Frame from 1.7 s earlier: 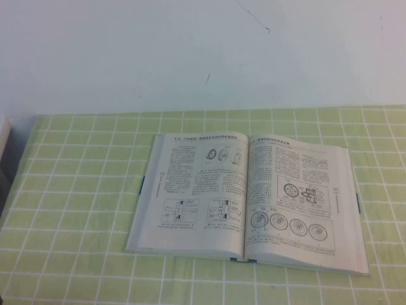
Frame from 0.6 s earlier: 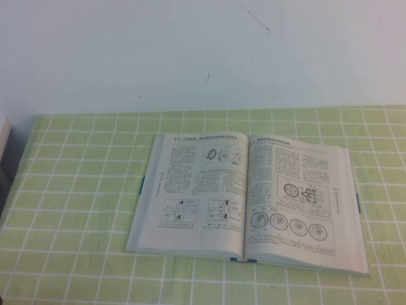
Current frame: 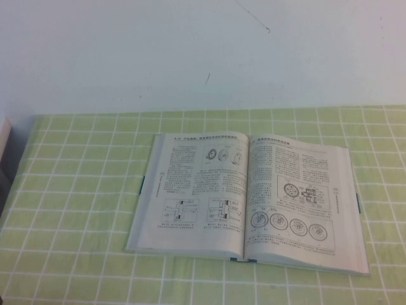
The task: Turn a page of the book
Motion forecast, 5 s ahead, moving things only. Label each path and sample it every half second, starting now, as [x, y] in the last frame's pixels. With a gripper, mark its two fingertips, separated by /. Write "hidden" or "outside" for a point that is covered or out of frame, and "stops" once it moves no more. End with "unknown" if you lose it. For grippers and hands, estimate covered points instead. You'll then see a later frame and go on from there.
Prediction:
robot's left gripper: outside outside outside outside outside outside outside outside [140, 155]/[140, 155] [167, 202]/[167, 202] [168, 212]/[168, 212]
robot's right gripper: outside outside outside outside outside outside outside outside outside [363, 183]/[371, 181] [325, 202]/[347, 202]

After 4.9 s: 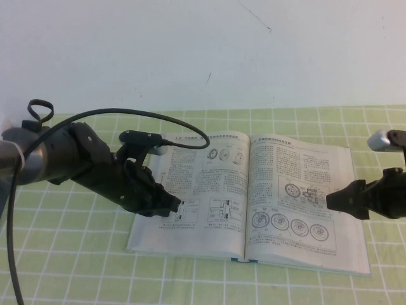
book page with wheel diagrams: [299, 202] [299, 201] [298, 200] [298, 200] [298, 201] [298, 201] [294, 198] [298, 200] [299, 200] [290, 194] [289, 193]
robot's right gripper: [328, 202]/[350, 201] [318, 202]/[339, 203] [303, 199]/[322, 202] [315, 192]/[334, 191] [320, 205]/[338, 203] [320, 211]/[338, 211] [304, 202]/[319, 207] [322, 180]/[338, 182] [326, 204]/[344, 207] [306, 206]/[323, 209] [295, 200]/[310, 205]

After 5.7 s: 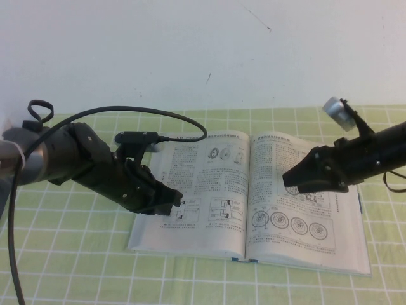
book page with wheel diagrams: [299, 200] [300, 200] [300, 201] [300, 200] [299, 200] [292, 196] [287, 191] [281, 186] [271, 179] [275, 177] [283, 177]
robot's right gripper: [284, 181]/[296, 187] [339, 209]/[353, 209] [324, 208]/[342, 212] [308, 197]/[323, 202] [332, 196]/[351, 199] [315, 208]/[334, 211] [303, 204]/[321, 208] [299, 196]/[316, 200] [284, 182]/[299, 189] [287, 173]/[302, 179] [296, 176]/[313, 181]

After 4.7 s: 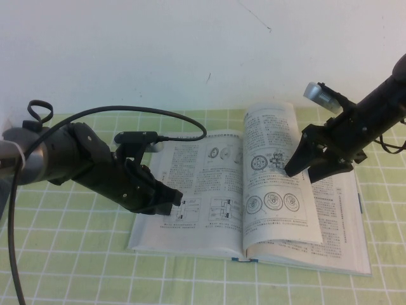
book page with wheel diagrams: [278, 176] [287, 178] [288, 172] [286, 166] [279, 164] [270, 163] [274, 163] [278, 164] [271, 168] [262, 171] [262, 170]
robot's left gripper: [169, 210]/[169, 210] [169, 210]/[169, 210] [169, 210]/[169, 210] [169, 211]/[169, 211] [170, 211]/[170, 211] [173, 210]/[173, 210] [174, 211]/[174, 211] [174, 211]/[174, 211] [174, 211]/[174, 211] [174, 210]/[174, 210] [206, 233]/[206, 233]
robot's right gripper: [287, 170]/[303, 176] [299, 173]/[316, 177] [294, 159]/[312, 165] [292, 138]/[309, 146] [278, 135]/[294, 140] [276, 138]/[291, 143] [281, 142]/[296, 146] [280, 142]/[296, 146] [287, 164]/[302, 166] [271, 164]/[284, 168] [270, 163]/[283, 167]

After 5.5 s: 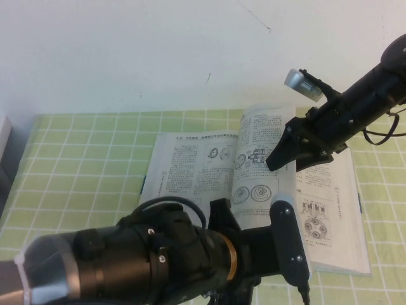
book page with wheel diagrams: [263, 169] [262, 168] [262, 167] [262, 167] [262, 166] [260, 165] [274, 173] [277, 176] [262, 176] [202, 179] [197, 189]
robot's left gripper: [252, 266]/[252, 266] [267, 255]/[267, 256] [266, 248]/[266, 248] [270, 240]/[270, 240] [266, 230]/[266, 230] [268, 228]/[268, 228] [269, 227]/[269, 228] [269, 227]/[269, 227] [268, 227]/[268, 227] [222, 200]/[222, 200] [203, 219]/[203, 219]
robot's right gripper: [270, 163]/[283, 167] [268, 161]/[281, 165] [268, 160]/[281, 165] [268, 160]/[281, 165] [268, 160]/[281, 165] [267, 156]/[280, 162] [306, 127]/[323, 128] [329, 186]/[333, 186] [315, 213]/[315, 213] [327, 217]/[327, 217] [329, 218]/[329, 218]

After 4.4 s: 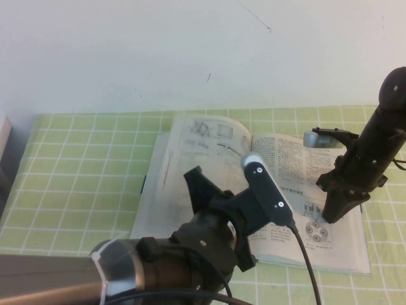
book page with wheel diagrams: [203, 177] [198, 187] [195, 193] stops
robot's left gripper: [233, 201]/[233, 201] [211, 222]/[211, 222] [192, 225]/[192, 225] [190, 167]/[190, 167] [150, 104]/[150, 104] [80, 75]/[80, 75] [95, 148]/[95, 148] [102, 156]/[102, 156] [102, 156]/[102, 156] [68, 165]/[68, 165] [2, 203]/[2, 203]
robot's right gripper: [326, 217]/[326, 217] [329, 218]/[329, 218] [329, 217]/[329, 217] [351, 132]/[351, 132] outside outside outside outside stops

